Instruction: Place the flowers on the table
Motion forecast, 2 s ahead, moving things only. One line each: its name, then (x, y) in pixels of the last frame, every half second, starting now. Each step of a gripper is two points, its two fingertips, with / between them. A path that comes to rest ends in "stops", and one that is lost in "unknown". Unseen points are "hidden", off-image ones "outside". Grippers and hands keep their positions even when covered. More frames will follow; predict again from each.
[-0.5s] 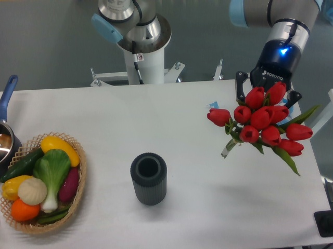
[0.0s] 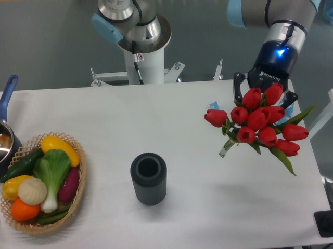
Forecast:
red tulip bouquet: (260, 123) (263, 130) (251, 149) (233, 173) (224, 187)
gripper: (255, 129)/(239, 123) (259, 129)/(245, 124) (259, 139)/(247, 136) (233, 163)/(225, 160) (232, 176)/(225, 172)

